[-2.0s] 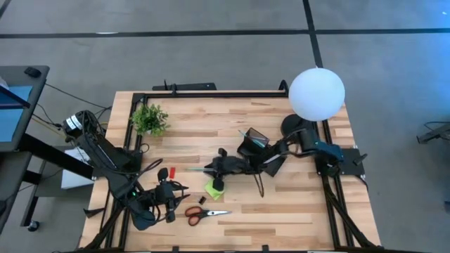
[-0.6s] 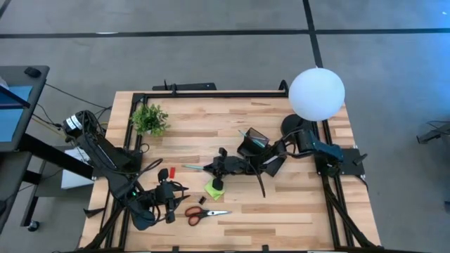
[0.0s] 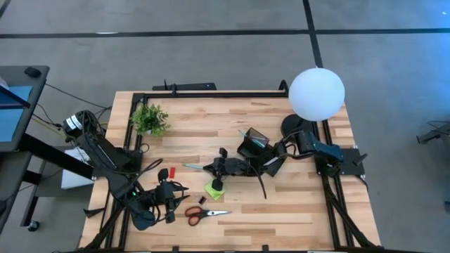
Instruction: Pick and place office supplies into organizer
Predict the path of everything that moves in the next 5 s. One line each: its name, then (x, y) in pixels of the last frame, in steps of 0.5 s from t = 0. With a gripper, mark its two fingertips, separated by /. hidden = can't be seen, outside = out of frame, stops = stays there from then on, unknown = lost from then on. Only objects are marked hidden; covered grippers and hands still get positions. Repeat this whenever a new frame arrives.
mint green pen: (199, 167) (198, 168) (198, 168) (197, 167) (201, 168) (208, 165) (210, 158) (211, 152) (211, 150) (211, 151) (209, 157)
green sticky note pad: (215, 188) (214, 188) (214, 188) (214, 187) (218, 186) (224, 184) (227, 183) stops
robot's right gripper: (203, 168)/(203, 168) (204, 172)/(205, 168) (205, 172)/(206, 168) (205, 172)/(205, 171) (205, 170)/(205, 169) (216, 164)/(216, 164) (225, 168)/(225, 168) (216, 152)/(219, 146) (212, 158)/(214, 153) (208, 163)/(211, 159) (208, 171)/(210, 166)

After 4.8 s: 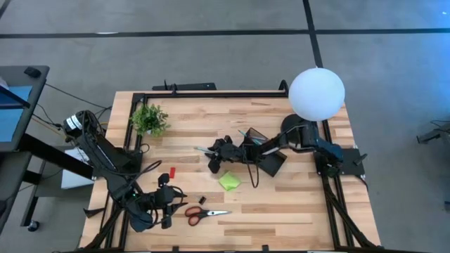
mint green pen: (210, 151) (208, 166) (208, 169) (208, 169) hidden hidden hidden hidden hidden hidden hidden
robot's right gripper: (207, 165)/(210, 160) (208, 178)/(210, 173) (208, 175)/(209, 170) (205, 177)/(206, 172) (205, 174)/(205, 172) (204, 174)/(204, 172) (226, 151)/(227, 149) (259, 140)/(260, 138) (262, 143)/(263, 141) (258, 141)/(259, 138) (255, 142)/(257, 139)

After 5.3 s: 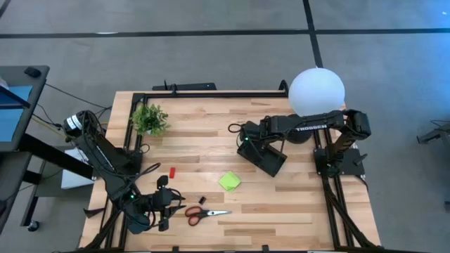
green sticky note pad: (230, 181) (230, 181) (230, 181) (230, 181) (230, 181) (230, 181) (231, 181) (251, 167) (265, 157) hidden hidden
robot's right gripper: (253, 141)/(256, 136) (246, 139)/(250, 132) (232, 159)/(235, 154) (238, 190)/(237, 184) (231, 188)/(231, 183) (228, 190)/(227, 185) (229, 190)/(228, 186) (244, 174)/(244, 174) (256, 164)/(256, 164) (264, 145)/(264, 145) (268, 156)/(268, 156)

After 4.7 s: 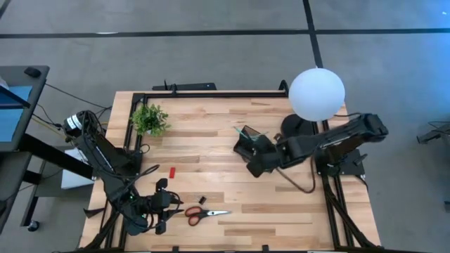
robot's left gripper: (184, 204)/(184, 210) (185, 202)/(185, 208) (184, 202)/(185, 208) (184, 201)/(185, 208) (185, 205)/(186, 211) (192, 217)/(192, 223) (196, 222)/(196, 227) (195, 224)/(195, 230) (198, 227)/(198, 233) (197, 224)/(197, 229) (197, 221)/(198, 227)
robot's right gripper: (256, 152)/(256, 152) (267, 153)/(267, 153) (260, 152)/(262, 151) (253, 158)/(256, 155) (237, 191)/(239, 186) (232, 192)/(234, 187) stops

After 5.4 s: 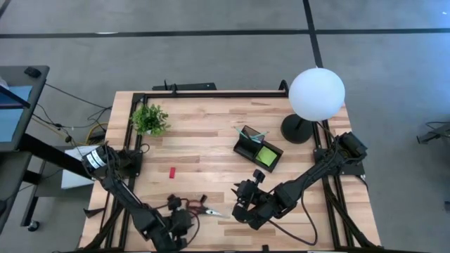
red-handled scissors: (205, 210) (204, 211) (204, 212) (204, 212) (206, 212) (210, 203) (229, 160) (243, 125) (244, 125) stops
robot's left gripper: (193, 218)/(194, 224) (191, 211)/(192, 216) (193, 208)/(194, 213) (191, 204)/(191, 210) (192, 208)/(192, 211) (198, 213)/(198, 213) (209, 167)/(209, 167) (231, 116)/(231, 117) (232, 117)/(232, 117) (233, 119)/(233, 121) (237, 123)/(236, 124)
robot's right gripper: (232, 189)/(234, 185) (232, 189)/(234, 185) (232, 189)/(234, 185) (232, 189)/(234, 185) (232, 189)/(234, 185) (233, 192)/(235, 188) (251, 212)/(252, 206) (259, 215)/(261, 210) stops

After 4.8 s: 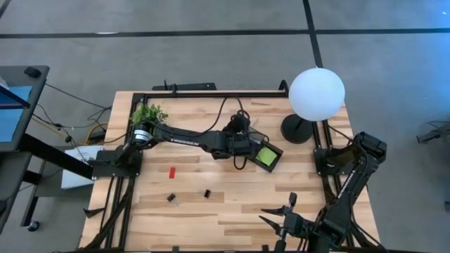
robot's left gripper: (235, 120)/(234, 121) (241, 124)/(240, 125) (239, 121)/(238, 123) (239, 128)/(238, 131) (224, 130)/(225, 132) (210, 96)/(210, 97) (209, 108)/(210, 110) (220, 96)/(220, 96) (218, 107)/(218, 107) (220, 112)/(221, 113) (220, 107)/(220, 107)
robot's right gripper: (259, 216)/(261, 211) (259, 216)/(261, 210) (259, 216)/(261, 210) (259, 216)/(261, 210) (260, 219)/(261, 214) (258, 224)/(259, 219) (257, 230)/(258, 224) (258, 235)/(259, 230) (258, 237)/(259, 232) (249, 242)/(249, 237) (248, 245)/(248, 240)

